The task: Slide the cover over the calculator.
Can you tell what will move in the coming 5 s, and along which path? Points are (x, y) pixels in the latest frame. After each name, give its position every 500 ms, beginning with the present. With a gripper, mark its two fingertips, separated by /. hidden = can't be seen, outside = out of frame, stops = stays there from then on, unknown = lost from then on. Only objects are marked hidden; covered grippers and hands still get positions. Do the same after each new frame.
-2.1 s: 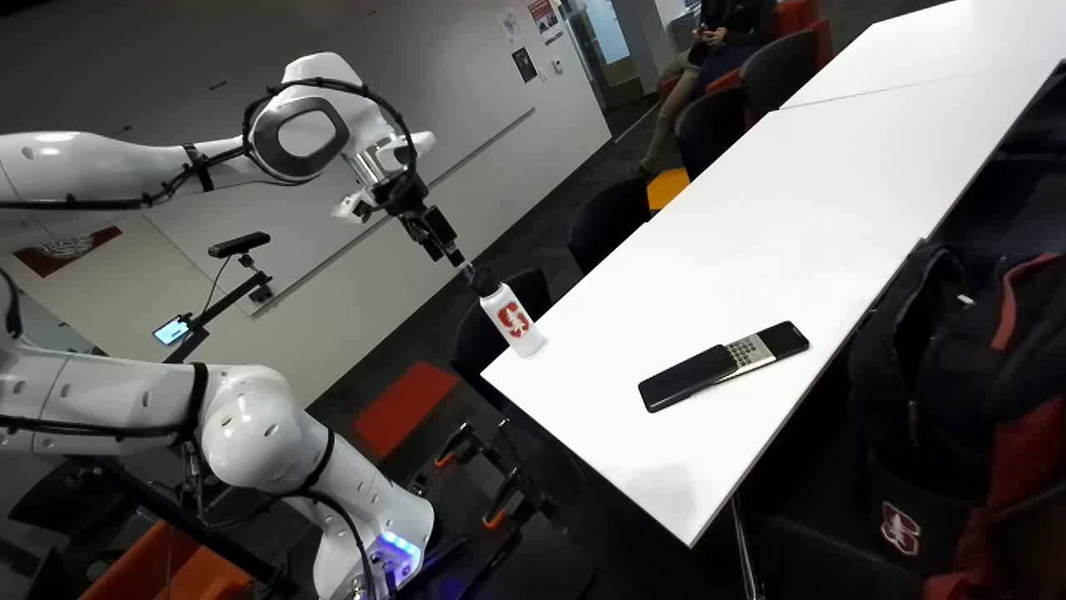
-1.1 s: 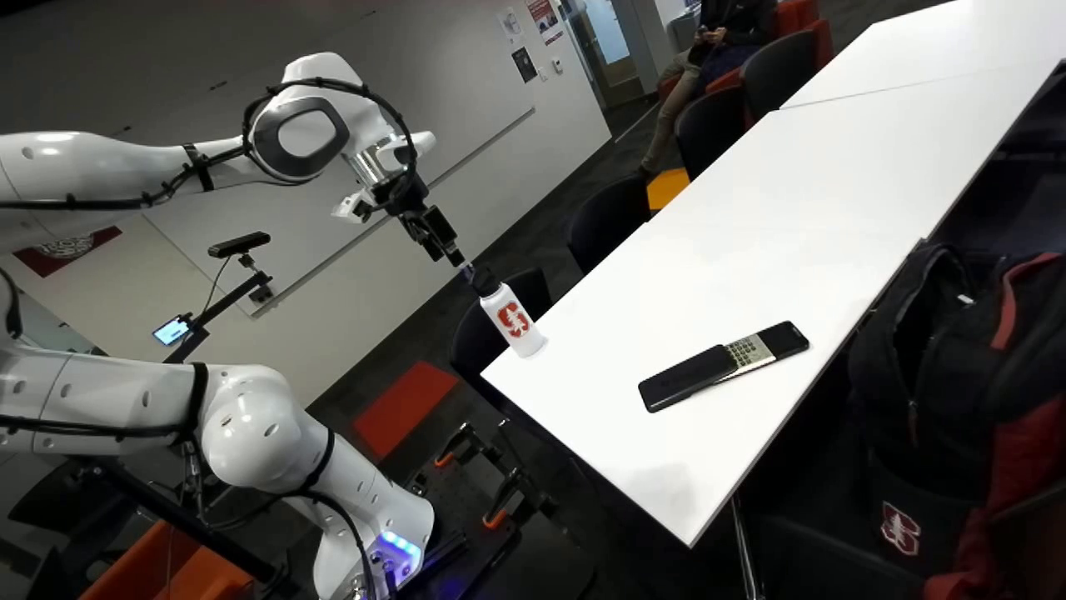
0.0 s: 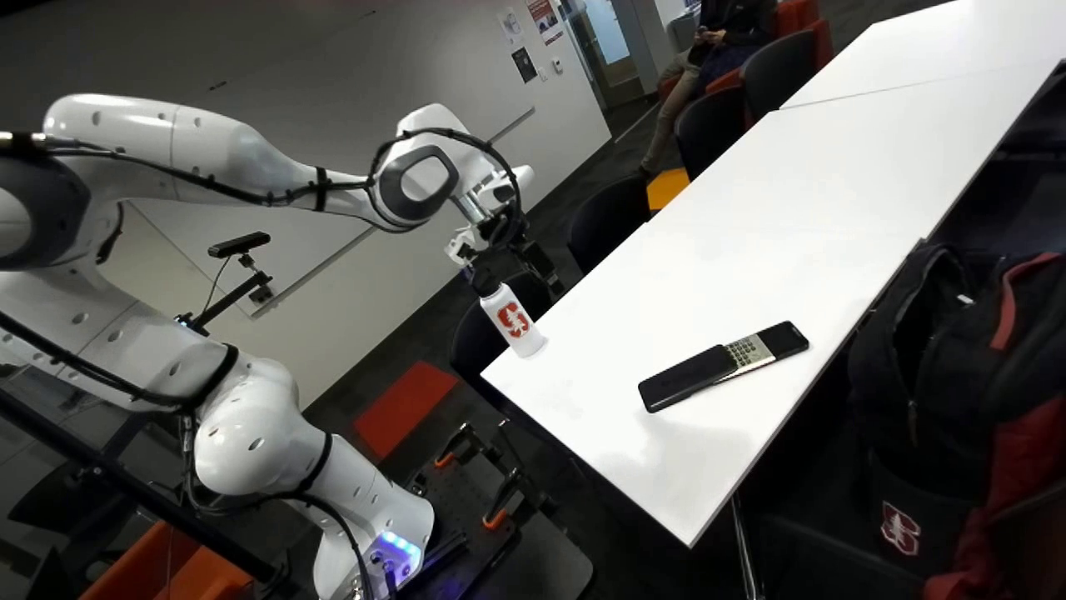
black calculator cover: (686, 377) (686, 377) (686, 377) (686, 377) (686, 377) (686, 377) (689, 375) (694, 374) (695, 373) (702, 369) (710, 367)
gripper: (562, 290)/(545, 282) (598, 331)/(581, 319) (603, 332)/(586, 320) (632, 350)/(616, 334) (657, 367)/(648, 357) (668, 367)/(668, 367) (678, 371)/(678, 370) (688, 367)/(687, 367) (701, 365)/(701, 365) (713, 361)/(713, 361) (734, 355)/(734, 355)

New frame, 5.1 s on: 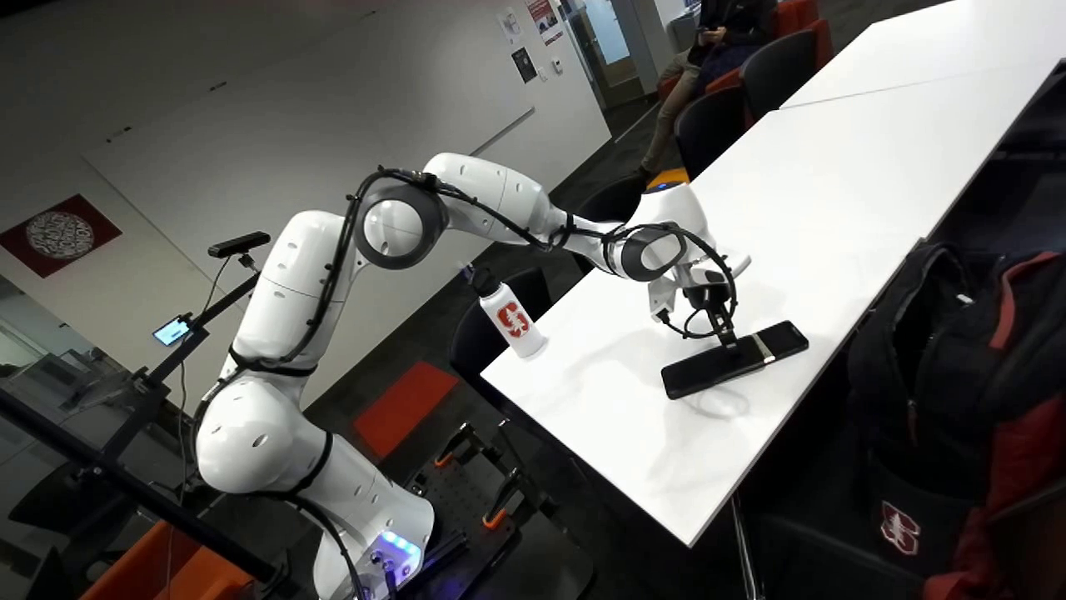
gripper: (737, 354)/(737, 354) (750, 343)/(750, 342) (690, 348)/(690, 348) (627, 389)/(627, 389) (636, 396)/(636, 396) (653, 397)/(653, 396) (662, 396)/(662, 396) (672, 392)/(672, 391) (675, 392)/(675, 391) (690, 384)/(690, 383) (694, 375)/(694, 374)

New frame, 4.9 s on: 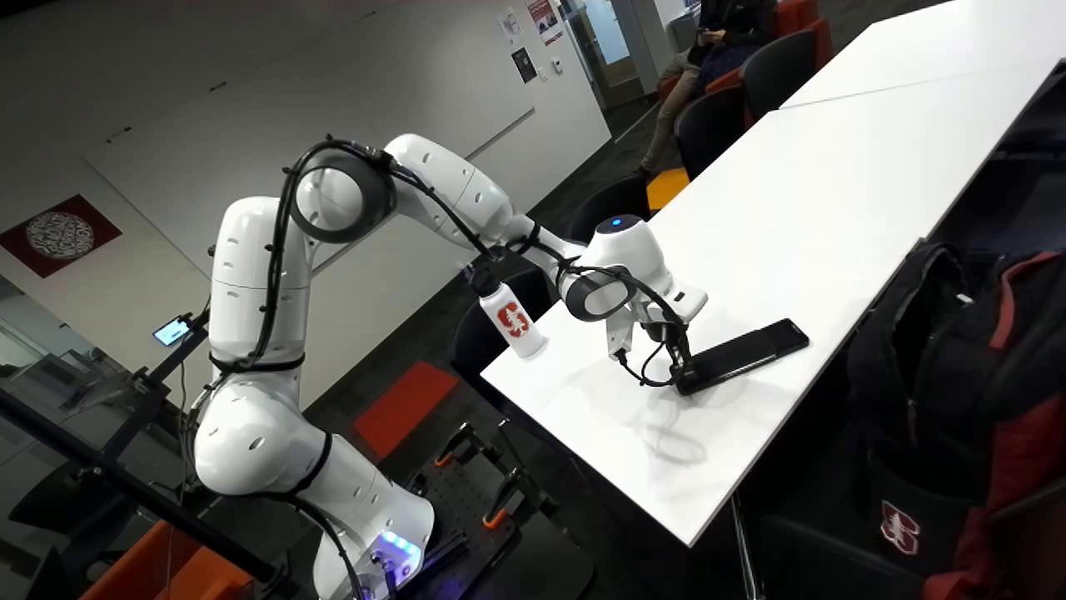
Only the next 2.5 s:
black calculator cover: (723, 360) (723, 360) (730, 358) (742, 353) stops
gripper: (694, 379)/(694, 378) (700, 367)/(700, 367) (716, 363)/(716, 363) (737, 357)/(737, 356) (761, 353)/(761, 353) (748, 351)/(748, 350)

